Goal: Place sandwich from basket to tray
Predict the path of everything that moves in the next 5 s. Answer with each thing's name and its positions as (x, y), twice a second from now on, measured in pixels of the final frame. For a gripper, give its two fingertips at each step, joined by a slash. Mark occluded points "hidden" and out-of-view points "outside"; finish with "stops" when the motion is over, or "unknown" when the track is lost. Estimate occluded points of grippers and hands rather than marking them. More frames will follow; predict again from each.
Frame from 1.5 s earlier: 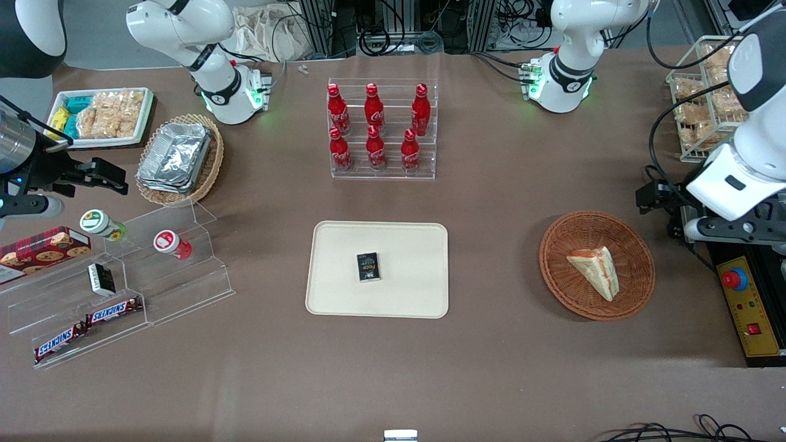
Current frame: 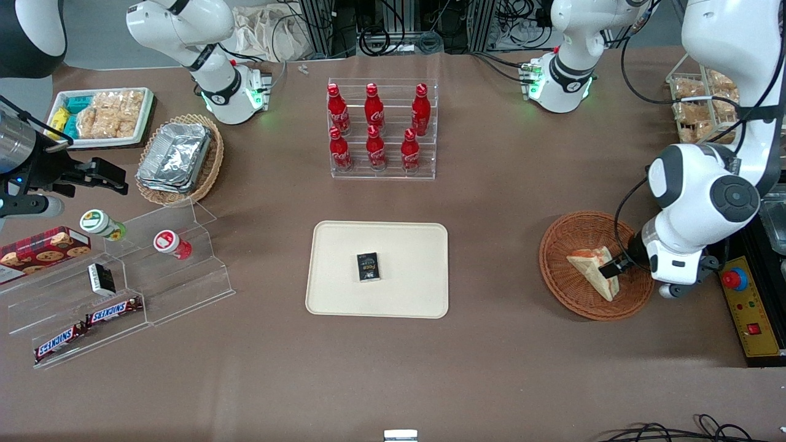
triangular sandwich: (596, 270) (596, 270) (596, 271) (583, 274) (537, 277) (491, 280) hidden hidden hidden (424, 282) (424, 282)
gripper: (607, 276)/(633, 256) (595, 275)/(619, 254) (590, 278)/(610, 260) (601, 276)/(609, 269) (602, 257)/(608, 253) (492, 270)/(499, 268) (431, 289)/(438, 288) (420, 278)/(426, 278) (424, 283)/(451, 280) (502, 281)/(544, 270) (588, 249)/(633, 239)

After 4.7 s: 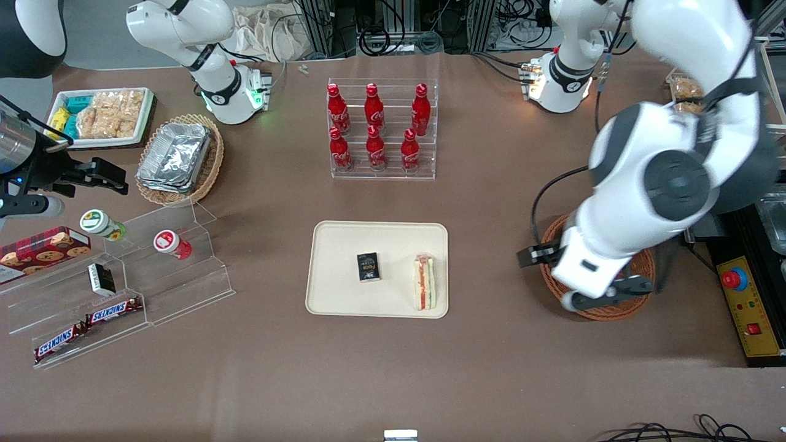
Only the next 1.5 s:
gripper: (528, 270)/(572, 259) (610, 243)/(656, 234) (654, 219)/(701, 214) (646, 219)/(694, 215)

